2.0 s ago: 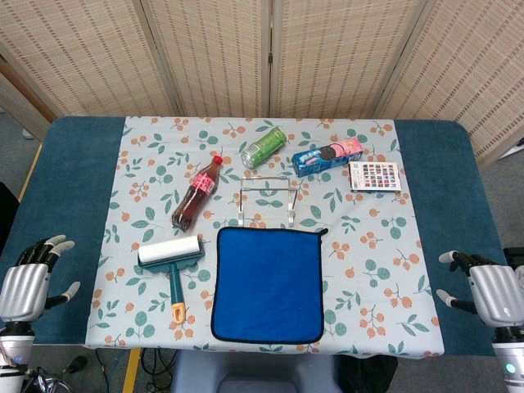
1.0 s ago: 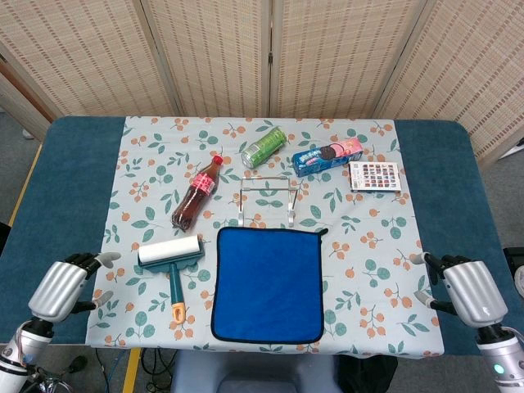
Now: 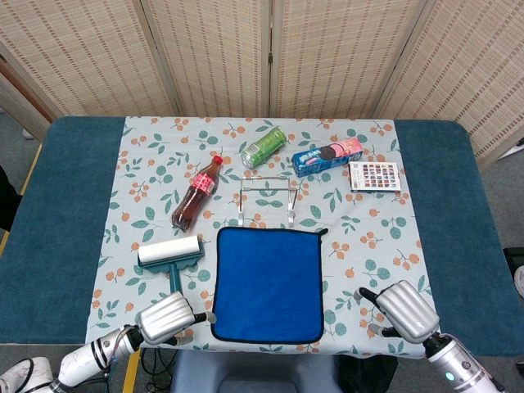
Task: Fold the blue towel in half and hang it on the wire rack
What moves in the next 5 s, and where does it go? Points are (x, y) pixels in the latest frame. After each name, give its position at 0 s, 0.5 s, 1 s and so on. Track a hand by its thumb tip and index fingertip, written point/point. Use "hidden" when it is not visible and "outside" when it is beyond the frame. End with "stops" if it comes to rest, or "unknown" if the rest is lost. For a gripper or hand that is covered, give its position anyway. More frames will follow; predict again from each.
left robot hand: (192, 338)/(215, 321) (204, 340)/(225, 326) (210, 337)/(230, 324) (213, 338)/(232, 324) (220, 337)/(234, 326) (226, 335)/(234, 328) (230, 334)/(236, 327) (231, 332)/(237, 325) (231, 330)/(238, 323) (230, 328)/(237, 321) (229, 319)/(236, 310)
right robot hand: (370, 327)/(355, 299) (364, 333)/(350, 307) (367, 334)/(352, 307) (369, 333)/(356, 306) (369, 332)/(356, 305) (358, 337)/(345, 313) (335, 344)/(322, 325) (320, 342)/(309, 327) (314, 340)/(305, 325) (312, 336)/(307, 326) (314, 328)/(309, 318)

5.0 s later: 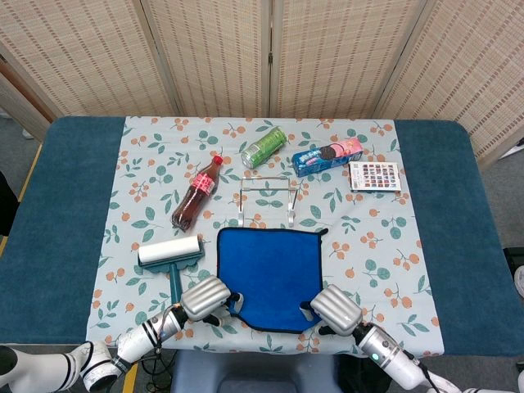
blue and grey towel: (269, 278) (269, 270) (269, 262) (269, 258) stops
cola bottle with red label: (196, 194) (196, 194) (196, 194) (196, 194) (194, 193) (188, 189) (184, 186) stops
lint roller with teal handle: (173, 267) (173, 267) (173, 267) (173, 265) (172, 258) (171, 253) (168, 247) stops
left robot hand: (229, 319)/(236, 310) (228, 304)/(235, 291) (225, 279)/(228, 269) (219, 265)/(222, 255) (217, 258)/(219, 250) (214, 252)/(216, 245) (212, 244)/(215, 235) (209, 239)/(215, 221) (206, 238)/(213, 213) (199, 238)/(208, 214) (187, 239)/(194, 213)
right robot hand: (314, 328)/(309, 318) (310, 312)/(308, 302) (305, 291)/(304, 282) (301, 278)/(302, 269) (301, 270)/(301, 261) (301, 262)/(301, 253) (301, 254)/(300, 244) (301, 251)/(294, 234) (303, 247)/(295, 226) (313, 241)/(305, 222) (335, 240)/(329, 219)

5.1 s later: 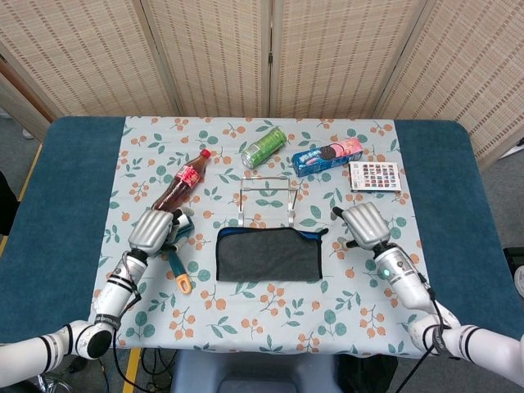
blue and grey towel: (269, 255) (269, 255) (269, 255) (269, 255) (269, 255) (269, 255) (269, 255) (269, 253) (275, 245) (299, 220) (279, 203)
left robot hand: (186, 239)/(192, 213) (164, 243)/(170, 216) (120, 248)/(124, 219) (102, 257)/(102, 226) (98, 259)/(97, 228) (96, 261)/(94, 228) (95, 261)/(93, 228) (91, 259)/(89, 226) (87, 258)/(84, 224) (81, 259)/(78, 225) (74, 264)/(70, 229)
right robot hand: (338, 240)/(332, 219) (346, 254)/(337, 235) (349, 261)/(332, 248) (328, 256)/(314, 244) (313, 251)/(301, 243) (309, 249)/(300, 244) (307, 248)/(300, 245) (306, 245)/(299, 242) (305, 229)/(298, 225) (304, 200)/(299, 196) (293, 179)/(288, 173)

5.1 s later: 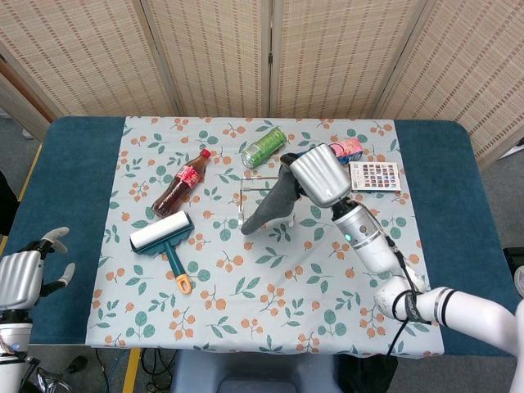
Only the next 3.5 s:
blue and grey towel: (274, 198) (271, 187) (270, 186) (269, 188) (269, 202) stops
left robot hand: (72, 265)/(68, 230) (67, 268)/(62, 233) (65, 271)/(60, 236) (64, 273)/(59, 238) (62, 274)/(57, 238) (56, 272)/(51, 236) stops
right robot hand: (291, 173)/(285, 167) (276, 155)/(271, 147) (270, 147)/(264, 138) (267, 143)/(259, 128) (268, 142)/(254, 107) (278, 144)/(262, 106) (348, 175)/(338, 147) (421, 232)/(419, 205)

